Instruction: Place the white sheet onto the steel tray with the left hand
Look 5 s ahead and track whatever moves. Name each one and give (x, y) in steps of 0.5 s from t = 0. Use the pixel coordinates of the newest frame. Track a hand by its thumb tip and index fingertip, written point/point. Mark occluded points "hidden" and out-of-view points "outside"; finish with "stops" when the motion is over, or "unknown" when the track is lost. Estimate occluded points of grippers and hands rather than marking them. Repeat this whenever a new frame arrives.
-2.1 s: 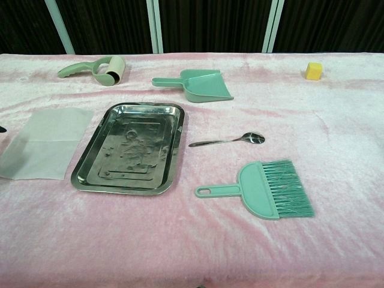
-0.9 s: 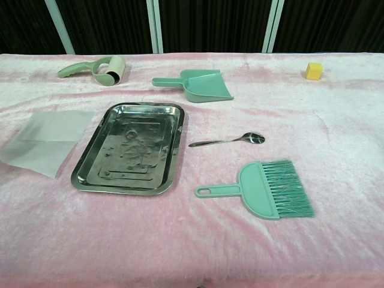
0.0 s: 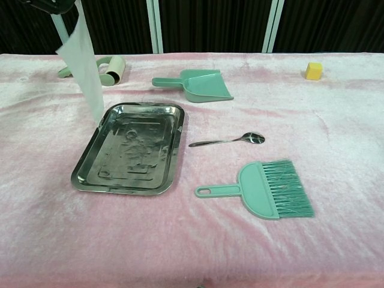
white paper sheet: (83, 61) (109, 47) (131, 52) (128, 97) (135, 123) (137, 144) (142, 144) (145, 141) (145, 144) (146, 141) (146, 140)
left robot hand: (74, 1)/(72, 0) (96, 0)/(94, 0) (107, 16)/(106, 15) (70, 87)/(70, 83) (76, 128)/(77, 125) (80, 161)/(81, 158) (90, 167)/(90, 164) (95, 166)/(95, 163) (97, 171)/(96, 168) (98, 170)/(96, 166) (100, 170)/(97, 166)

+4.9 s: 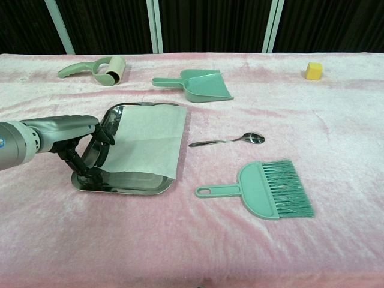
white paper sheet: (146, 140) (145, 140) (143, 140) (143, 140) (141, 139) (141, 142) (141, 142) (141, 142) (141, 142) (140, 146) (138, 146)
left robot hand: (100, 170)/(98, 167) (98, 169)/(96, 165) (96, 168)/(94, 164) (93, 167)/(98, 161) (88, 158)/(98, 151) (101, 150)/(113, 141) (126, 140)/(142, 123) (137, 137)/(158, 111) (137, 144)/(159, 117) (135, 151)/(157, 125) (129, 155)/(152, 129)

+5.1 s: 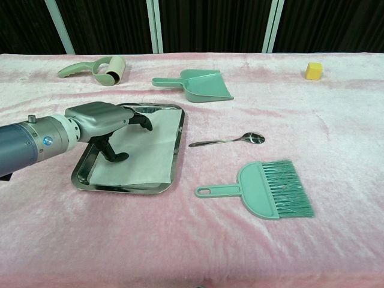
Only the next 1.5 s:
left robot hand: (128, 155)/(151, 130) (125, 144)/(149, 118) (91, 119)/(116, 87) (47, 102)/(73, 65)

